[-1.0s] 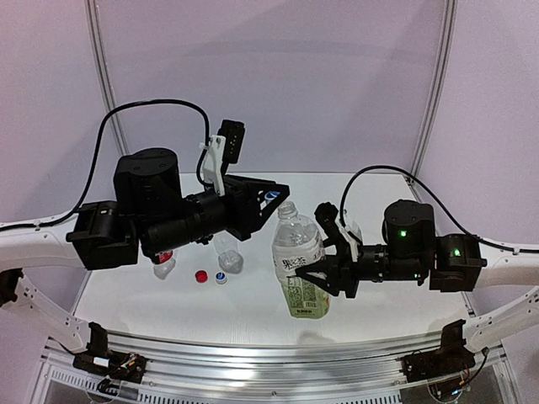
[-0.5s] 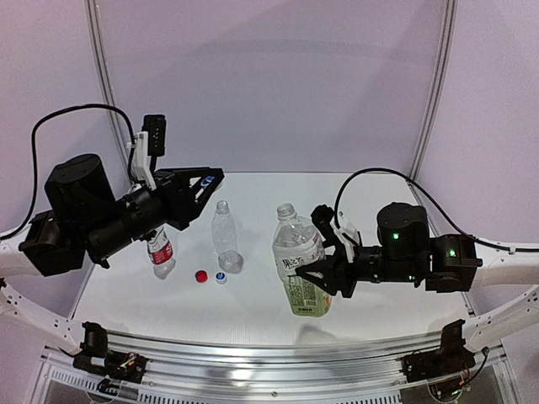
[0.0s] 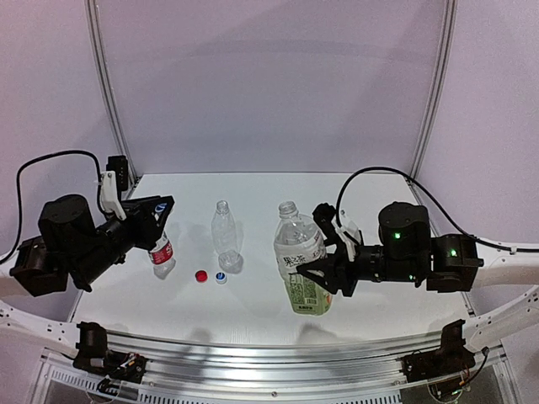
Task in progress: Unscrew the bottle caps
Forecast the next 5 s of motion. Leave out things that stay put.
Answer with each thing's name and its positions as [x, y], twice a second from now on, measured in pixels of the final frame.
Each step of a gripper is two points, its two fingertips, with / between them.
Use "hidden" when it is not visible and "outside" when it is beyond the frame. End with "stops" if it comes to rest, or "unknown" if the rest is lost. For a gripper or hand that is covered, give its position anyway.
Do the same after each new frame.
large tea bottle with green and white label: [302, 262] [305, 258] [307, 254] [307, 252] [307, 252] [307, 252] [304, 263] [300, 281] [298, 289] stops
blue and white bottle cap: [161, 208] [164, 235] hidden hidden hidden hidden [193, 286] stops
left gripper: [174, 200]/[162, 198] [172, 229]/[162, 227] [181, 262]/[174, 253] [190, 274]/[181, 263] [194, 256]/[178, 249] [198, 239]/[176, 234] [217, 229]/[191, 215] [245, 237]/[222, 201] [272, 242]/[254, 201] [299, 231]/[284, 208] [297, 225]/[289, 212]
right gripper: [296, 268]/[308, 244] [299, 264]/[312, 239] [301, 261]/[314, 236] [302, 259]/[316, 234] [302, 259]/[316, 234] [302, 259]/[317, 234] [300, 271]/[313, 243] [298, 292]/[308, 258] [297, 300]/[307, 263] stops

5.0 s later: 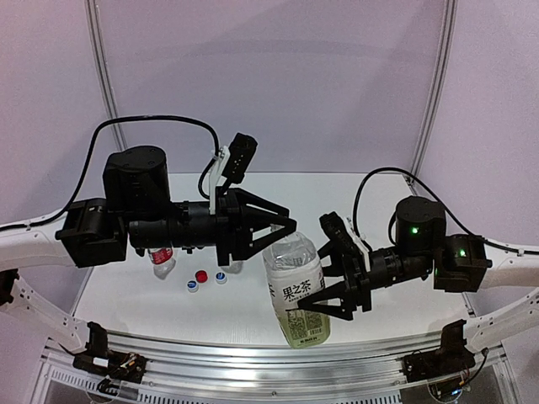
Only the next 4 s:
large tea bottle with green and white label: [296, 286] [278, 348] [253, 385] [262, 383] [264, 383] [264, 384] [288, 368] [307, 289] [282, 277]
left gripper: [296, 225]/[289, 212] [284, 221]/[271, 207] [244, 237]/[214, 213] [206, 265]/[174, 243] [159, 250]/[131, 240] [158, 251]/[131, 241] [166, 252]/[137, 241] [180, 254]/[150, 242] [183, 245]/[152, 232]
right gripper: [297, 304]/[303, 263] [300, 291]/[304, 249] [288, 284]/[307, 256] [243, 340]/[274, 348] [220, 373]/[246, 382] [230, 386]/[253, 374] [258, 365]/[280, 352] [281, 272]/[305, 261] [297, 234]/[283, 212]

